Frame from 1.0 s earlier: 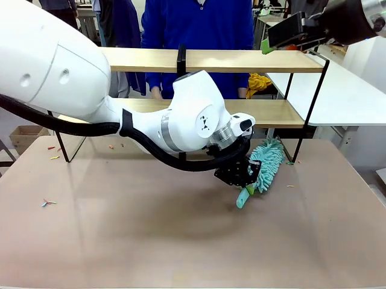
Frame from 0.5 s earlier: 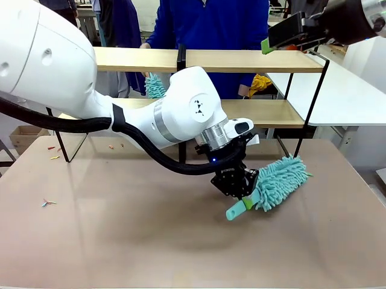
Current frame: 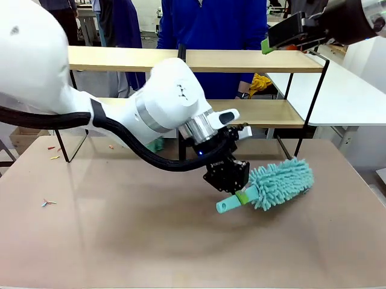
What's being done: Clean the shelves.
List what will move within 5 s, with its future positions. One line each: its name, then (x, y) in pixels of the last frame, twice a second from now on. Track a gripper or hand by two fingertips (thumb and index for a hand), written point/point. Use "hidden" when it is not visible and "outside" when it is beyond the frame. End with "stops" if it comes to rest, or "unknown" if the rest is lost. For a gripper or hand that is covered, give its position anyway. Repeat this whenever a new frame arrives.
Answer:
teal microfiber duster with flat handle: (271, 187) (249, 199) (227, 211) (227, 205) (188, 172) (113, 129) (26, 47) hidden hidden hidden (27, 50)
second teal microfiber duster: (154, 135) (150, 129) (147, 123) (157, 125) hidden hidden (161, 132) (165, 132) (177, 132) (194, 132) (191, 132)
red paper scrap: (111, 147) (93, 147) (75, 147) (68, 148) hidden hidden (68, 148) stops
hand on the left: outside outside (149, 95)/(142, 97) (156, 100)/(151, 105) outside outside (160, 130)/(157, 135) (163, 128)/(161, 133) (175, 127)/(173, 132) (192, 127)/(190, 132) (189, 126)/(188, 132)
hand on the right: (234, 110)/(236, 117) (232, 110)/(234, 117) (230, 110)/(232, 117) (230, 113)/(232, 121) (231, 121)/(233, 128) (232, 131)/(235, 138) (229, 130)/(229, 136) (229, 128)/(228, 134) (238, 128)/(237, 134) (252, 129)/(250, 135) (253, 129)/(251, 137)
robot's left gripper: (245, 203)/(242, 204) (203, 220)/(200, 220) (155, 224)/(153, 223) (157, 221)/(156, 220) (154, 204)/(154, 205) (66, 166)/(68, 167) outside outside outside outside outside
robot's right gripper: (300, 48)/(265, 48) (300, 48)/(265, 48) (300, 48)/(265, 48) (300, 48)/(265, 48) (300, 48)/(265, 48) (300, 48)/(265, 48) (301, 48)/(265, 48) (300, 48)/(265, 48) (300, 48)/(265, 48) (300, 48)/(265, 48) (289, 66)/(256, 62)

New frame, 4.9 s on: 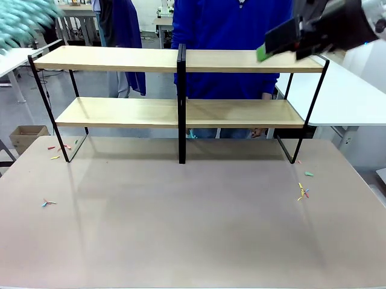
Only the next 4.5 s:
teal microfiber duster with flat handle: (18, 21) (61, 165) (76, 185) (84, 183) (87, 211) (92, 225) stops
hand on the right: (254, 129)/(252, 137) (250, 129)/(248, 137) (248, 129)/(245, 136) (246, 129)/(244, 135) (246, 128)/(244, 134) (247, 127)/(245, 133) stops
robot's left gripper: outside outside outside (9, 190)/(13, 190) (3, 190)/(26, 190) (17, 153)/(27, 156) outside outside/(1, 119) outside/(1, 121) outside/(1, 121)
robot's right gripper: (298, 52)/(263, 51) (288, 125)/(274, 103) (329, 162)/(328, 128) (328, 166)/(327, 133) (331, 165)/(330, 131) (330, 165)/(329, 132) (327, 126)/(335, 86) (328, 133)/(335, 94) stops

